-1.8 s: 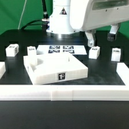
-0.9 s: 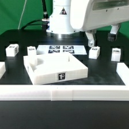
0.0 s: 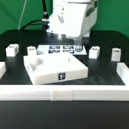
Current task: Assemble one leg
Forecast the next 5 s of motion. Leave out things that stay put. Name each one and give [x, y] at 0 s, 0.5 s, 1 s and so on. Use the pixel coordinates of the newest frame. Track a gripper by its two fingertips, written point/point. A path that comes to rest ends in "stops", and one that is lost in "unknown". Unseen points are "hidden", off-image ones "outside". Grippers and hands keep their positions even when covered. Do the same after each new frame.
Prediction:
white square tabletop: [55, 68] [55, 68] [55, 68] [55, 68] [55, 68] [55, 68] [55, 69] [56, 70] [62, 71] [82, 74] [95, 75]
gripper: [79, 50]/[85, 44] [79, 51]/[84, 44] [70, 55]/[65, 48] [67, 55]/[62, 48] [56, 58]/[50, 50] [50, 65]/[46, 56] [49, 64]/[46, 59] [48, 62]/[47, 61] [52, 62]/[52, 61] [76, 65]/[76, 64] [89, 67]/[89, 66]

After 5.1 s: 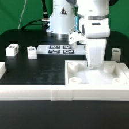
gripper: [90, 67]/[90, 66] [91, 70]/[89, 63] [92, 71]/[89, 62] [94, 61]/[94, 54] [99, 57]/[100, 50] [93, 54]/[104, 49] [100, 51]/[119, 50] [106, 50]/[125, 50] [107, 49]/[126, 50] [106, 50]/[125, 50] [106, 49]/[124, 50]

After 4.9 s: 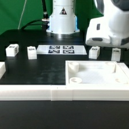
white table leg with tags: [116, 54] [116, 54] [116, 54] [115, 54] [115, 49] [115, 39] [114, 41] [110, 40] [111, 40] [113, 42] [112, 45]
gripper: [106, 48]/[124, 49] [107, 53]/[125, 54] [106, 54]/[124, 55] [111, 54]/[119, 55] [110, 51]/[118, 51] [111, 40]/[119, 40] [110, 43]/[118, 43] [102, 37]/[111, 36] [106, 38]/[115, 37] [109, 39]/[118, 38] [106, 42]/[115, 41]

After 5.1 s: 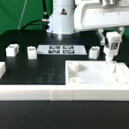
white table leg with tags: [112, 46] [121, 52] [122, 54] [122, 59] [123, 64] [123, 67] stops
gripper: [107, 44]/[116, 43] [118, 50]/[127, 49] [116, 51]/[126, 50] [118, 59]/[128, 57] [118, 66]/[128, 64] [119, 66]/outside [112, 66]/outside [114, 61]/outside [115, 61]/outside [114, 61]/outside [119, 61]/outside

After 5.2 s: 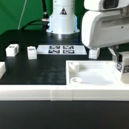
gripper: [120, 61]/outside [118, 60]/outside [116, 59]/[128, 60] [120, 58]/[127, 61] [119, 56]/outside [113, 59]/outside [107, 63]/outside [114, 63]/outside [116, 63]/[128, 64] [117, 62]/[128, 65] [119, 61]/[125, 65]

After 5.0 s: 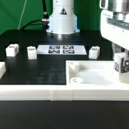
gripper: [119, 61]/[125, 65] [116, 60]/[128, 67] [112, 60]/outside [111, 62]/outside [110, 64]/outside [117, 64]/outside [117, 63]/[128, 65] [120, 63]/[127, 66] [123, 63]/[127, 67] [116, 61]/outside [112, 62]/outside

